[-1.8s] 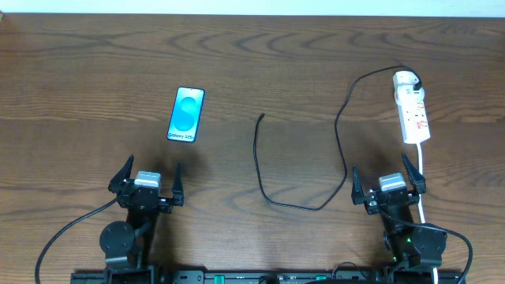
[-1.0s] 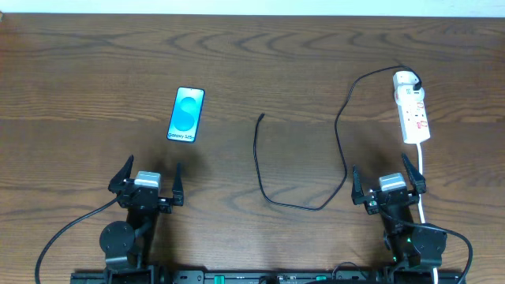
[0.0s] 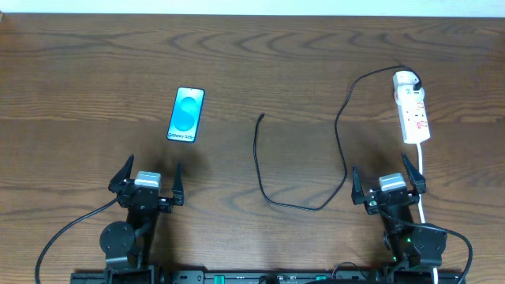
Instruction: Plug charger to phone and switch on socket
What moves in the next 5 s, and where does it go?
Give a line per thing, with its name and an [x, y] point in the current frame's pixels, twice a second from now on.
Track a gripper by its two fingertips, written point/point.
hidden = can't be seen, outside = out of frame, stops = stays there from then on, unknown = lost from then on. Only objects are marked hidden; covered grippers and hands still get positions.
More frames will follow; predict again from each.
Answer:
robot's left gripper: [133, 158]/[177, 164] [134, 157]/[178, 164] [134, 154]/[178, 161] [130, 135]/[175, 142] [143, 110]/[185, 117] [146, 93]/[185, 94] [145, 94]/[183, 92] [155, 87]/[194, 90] [163, 100]/[198, 103] [168, 108]/[202, 111] [169, 104]/[202, 107]

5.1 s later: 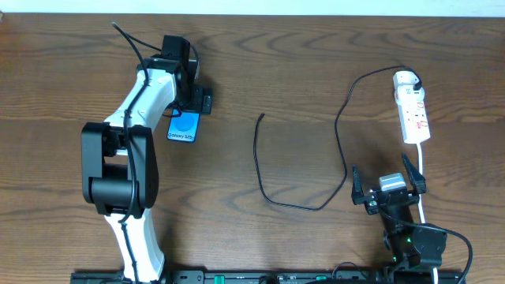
blue-screen smartphone: [185, 114] [185, 114] [185, 114] [187, 115] [188, 117] [188, 125] [189, 132] stops
robot's left gripper: [169, 103]/[203, 106] [169, 107]/[202, 110] [169, 108]/[202, 111] [172, 111]/[200, 113] [173, 112]/[199, 113] [171, 127]/[197, 120] [172, 133]/[198, 124] stops

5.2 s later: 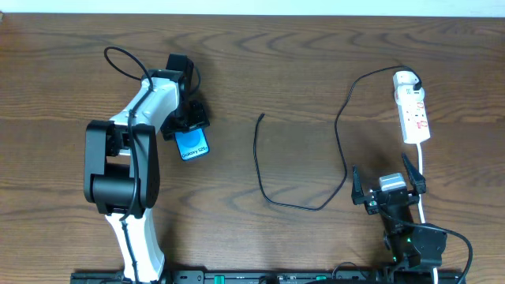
blue-screen smartphone: [189, 134] [189, 134] [190, 136] [191, 137] [193, 139] [192, 139] [191, 132] [191, 122] [195, 118] [200, 116] [205, 114]
robot's left gripper: [174, 136]/[198, 127] [174, 136]/[198, 127] [176, 139]/[199, 130] [177, 139]/[201, 130] [179, 142]/[202, 132] [180, 142]/[202, 131] [176, 130]/[199, 117] [178, 123]/[198, 106] [185, 126]/[199, 103] [190, 127]/[201, 101] [196, 125]/[207, 100]

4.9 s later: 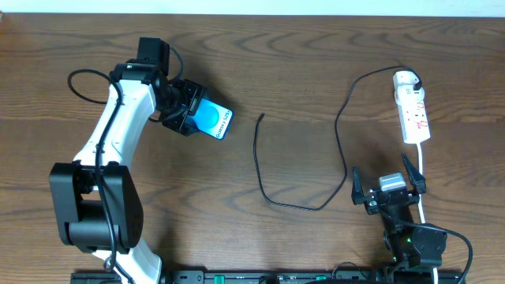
blue-screen smartphone: [204, 114] [206, 115] [207, 116] [211, 115] [221, 112] [231, 110] [236, 108] stops
robot's left gripper: [195, 125]/[206, 100] [196, 125]/[207, 100] [198, 126]/[208, 100] [201, 126]/[212, 100] [215, 124]/[224, 97] [230, 122]/[236, 92] [233, 121]/[238, 91] stops

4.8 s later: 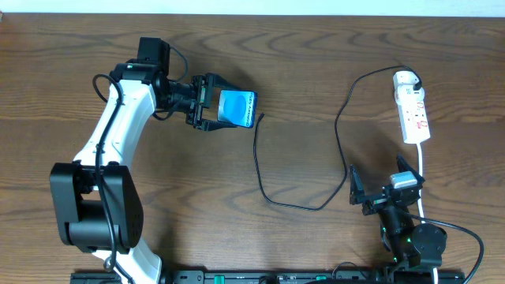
blue-screen smartphone: [237, 108] [237, 108] [237, 108] [237, 108] [236, 108] [233, 107] [225, 106] [219, 106] [221, 108] [224, 110] [228, 111]
robot's left gripper: [234, 121]/[238, 91] [234, 121]/[238, 91] [234, 121]/[238, 91] [234, 121]/[238, 91] [234, 121]/[238, 91] [231, 122]/[235, 92] [222, 116]/[227, 88] [210, 117]/[215, 90] [215, 120]/[222, 93] [214, 120]/[222, 93] [221, 121]/[229, 94]
robot's right gripper: [361, 168]/[405, 158] [361, 168]/[404, 159] [361, 168]/[403, 159] [361, 167]/[403, 159] [358, 168]/[398, 157] [357, 157]/[397, 145] [342, 125]/[373, 110] [327, 123]/[351, 115] [300, 112]/[320, 104] [259, 110]/[277, 108] [240, 115]/[255, 115]

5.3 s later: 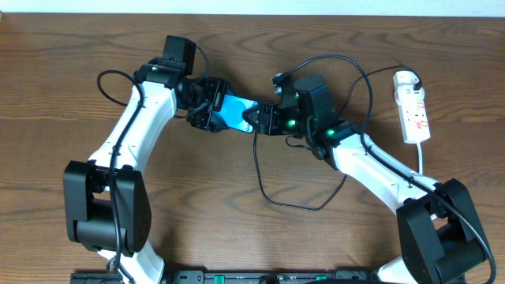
blue-screen smartphone: [233, 112] [239, 115] [240, 116] [240, 115] [250, 106] [271, 85] [281, 65] [274, 56] [260, 57] [251, 57] [250, 55]
robot's left gripper: [226, 122]/[233, 95] [234, 125]/[242, 99] [235, 126]/[243, 99] [235, 125]/[243, 98] [237, 122]/[245, 96] [238, 104]/[252, 79] [247, 67]/[257, 51] [248, 55]/[257, 37] [249, 54]/[255, 37] [248, 52]/[251, 41] [249, 49]/[250, 46]
robot's right gripper: [241, 116]/[252, 116] [241, 116]/[249, 117] [240, 120]/[246, 120] [242, 118]/[242, 118] [246, 114]/[246, 114] [281, 85]/[281, 85] [286, 63]/[286, 64] [274, 60]/[274, 60] [256, 56]/[256, 56] stops

